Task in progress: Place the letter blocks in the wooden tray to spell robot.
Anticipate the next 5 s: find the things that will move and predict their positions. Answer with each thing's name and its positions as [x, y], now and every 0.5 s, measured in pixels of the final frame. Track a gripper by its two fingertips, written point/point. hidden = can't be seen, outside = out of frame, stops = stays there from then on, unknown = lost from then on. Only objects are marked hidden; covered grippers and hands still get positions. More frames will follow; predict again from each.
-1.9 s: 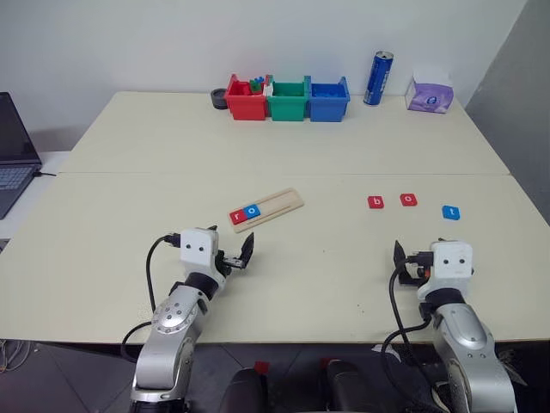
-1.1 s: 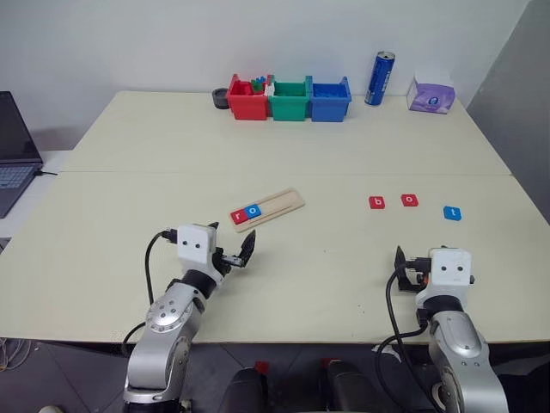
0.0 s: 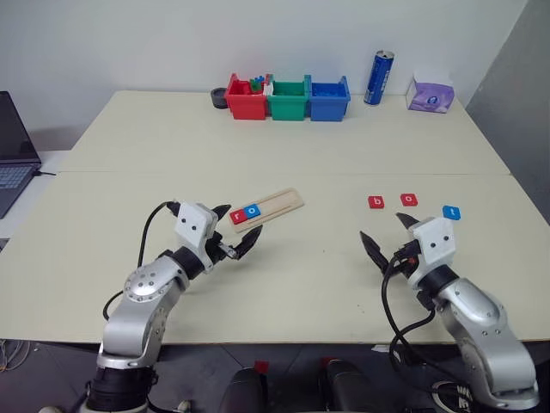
left gripper: [231, 206]/[263, 225] [232, 191]/[253, 218] [239, 204]/[253, 228] [243, 203]/[258, 227] [246, 203]/[262, 226] [250, 202]/[266, 225] [253, 201]/[268, 223] [255, 199]/[271, 221] [256, 196]/[272, 218] [253, 202]/[269, 223] [254, 203]/[270, 224]
right gripper: [359, 231]/[395, 213] [330, 238]/[345, 202] [321, 239]/[333, 200] [320, 238]/[334, 201] stops

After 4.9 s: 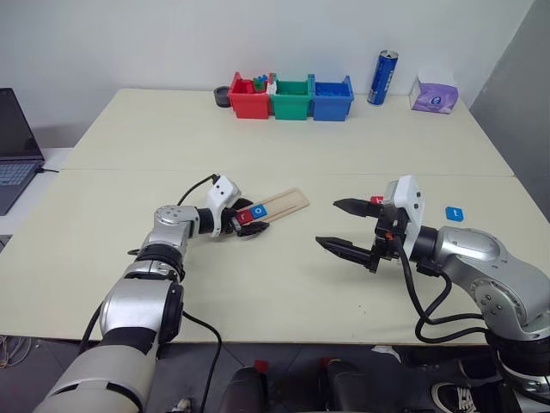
wooden tray: [271, 210] [272, 209] [285, 229] [289, 243] [293, 257] [298, 266] [305, 267] [307, 268] [304, 267] [300, 268] [299, 269]
red letter r block: [244, 217] [246, 217] [254, 233] [257, 244] [259, 256] [264, 262] [271, 263] [272, 263] [270, 263] [266, 264] [265, 264]
blue letter o block: [258, 211] [260, 211] [271, 230] [274, 242] [277, 254] [282, 262] [289, 264] [290, 264] [288, 263] stops
left gripper: [253, 203]/[270, 225] [255, 205]/[270, 223] [269, 220]/[277, 245] [273, 232]/[278, 259] [278, 243]/[279, 272] [284, 250]/[283, 281] [291, 251]/[290, 283] [292, 251]/[291, 283] [289, 251]/[289, 282] [285, 251]/[285, 284] [281, 245]/[280, 278]
right gripper: [315, 237]/[333, 203] [316, 238]/[333, 205] [320, 249]/[337, 213] [324, 264]/[340, 224] [329, 279]/[342, 236] [331, 288]/[343, 243] [327, 283]/[339, 239] stops

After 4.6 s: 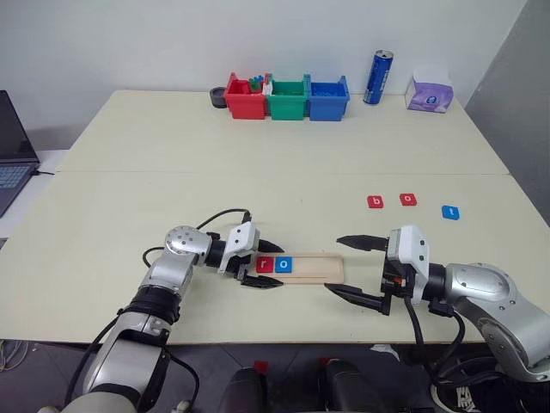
red letter b block: [376, 202] [376, 202] [376, 202] [376, 202] [376, 202] [376, 202] [376, 202] [376, 202] [378, 202] [380, 236] [382, 264]
left gripper: [284, 251]/[284, 284] [280, 243]/[279, 277] [276, 235]/[273, 270] [273, 219]/[273, 255] [288, 206]/[300, 241] [296, 206]/[312, 240] [298, 206]/[314, 240] [298, 206]/[315, 240] [297, 206]/[314, 240] [296, 214]/[311, 250] [297, 220]/[311, 257]
right gripper: [323, 284]/[336, 240] [323, 283]/[336, 239] [324, 282]/[337, 239] [326, 274]/[341, 233] [348, 232]/[377, 208] [364, 208]/[398, 196] [362, 203]/[397, 197] [357, 200]/[392, 199] [368, 201]/[388, 200] [371, 236]/[390, 233] [371, 265]/[392, 260]

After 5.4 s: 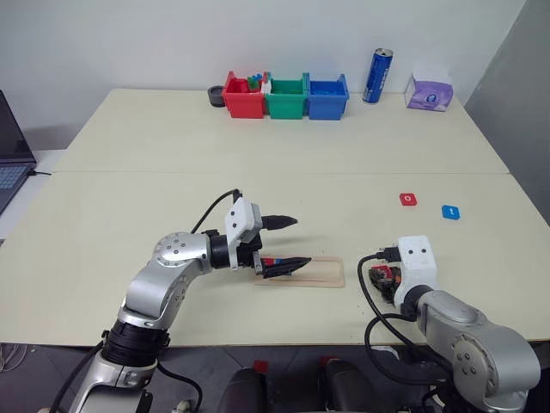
red letter b block: [382, 274] [381, 274] [381, 274] [381, 274] [381, 274] [383, 275] [365, 261] [331, 257] [310, 260] [304, 264] [302, 267]
left gripper: [298, 221]/[312, 258] [299, 222]/[313, 259] [306, 222]/[318, 262] [309, 224]/[320, 264] [313, 225]/[322, 267] [313, 228]/[321, 270] [300, 231]/[305, 274] [284, 235]/[286, 279] [275, 242]/[276, 285] stops
right gripper: [370, 274]/[393, 270] [361, 224]/[400, 215] [362, 285]/[369, 247] [370, 289]/[372, 252] [377, 293]/[376, 256] [375, 287]/[374, 263] [354, 270]/[355, 252] [320, 265]/[321, 248] [299, 268]/[300, 251] [293, 273]/[295, 255] [292, 276]/[294, 258]

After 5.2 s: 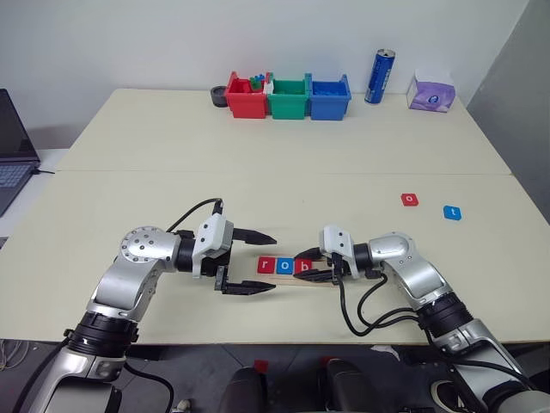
red letter b block: [302, 267] [301, 266] [300, 266] [299, 266] [299, 266] [298, 266] [293, 266] stops
left gripper: [278, 242]/[277, 286] [278, 242]/[277, 286] [278, 243]/[277, 286] [277, 244]/[276, 287] [277, 244]/[276, 288] [277, 244]/[277, 288] [277, 246]/[277, 290] [277, 246]/[278, 290] [293, 239]/[297, 282] [301, 233]/[304, 275] [301, 224]/[307, 266]
right gripper: [292, 275]/[294, 257] [291, 281]/[292, 253] [302, 268]/[302, 255] [306, 263]/[307, 259] [306, 267]/[306, 264] [307, 267]/[307, 264] [302, 267]/[302, 263] [326, 259]/[326, 255] [365, 219]/[398, 204] [397, 198]/[434, 194] [393, 195]/[427, 195]

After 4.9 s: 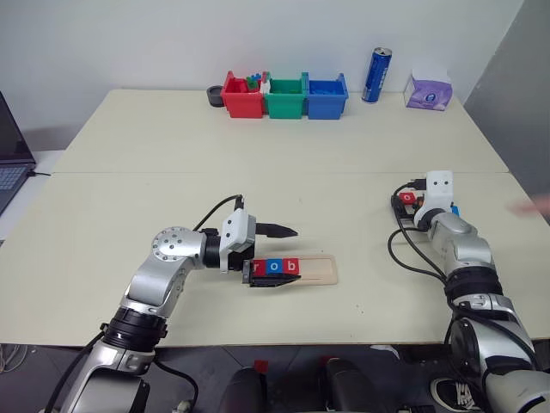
red letter o block: [408, 200] [408, 200] [408, 200] [400, 218] [391, 236] [377, 259] [368, 267] stops
left gripper: [298, 234]/[302, 276] [314, 183]/[328, 225] [308, 194]/[321, 233] [303, 198]/[316, 238] [298, 203]/[312, 242] [292, 207]/[305, 247] [288, 210]/[302, 248] [288, 209]/[302, 249] [292, 210]/[305, 251] [296, 212]/[307, 252] [296, 217]/[307, 258]
right gripper: [393, 196]/[427, 195] [394, 193]/[425, 194] [395, 193]/[421, 194] [387, 213]/[411, 213] [379, 233]/[401, 232] [367, 257]/[387, 255] [357, 267]/[379, 264] [351, 261]/[385, 258] [365, 280]/[383, 258] [375, 292]/[376, 257] [367, 285]/[366, 260]

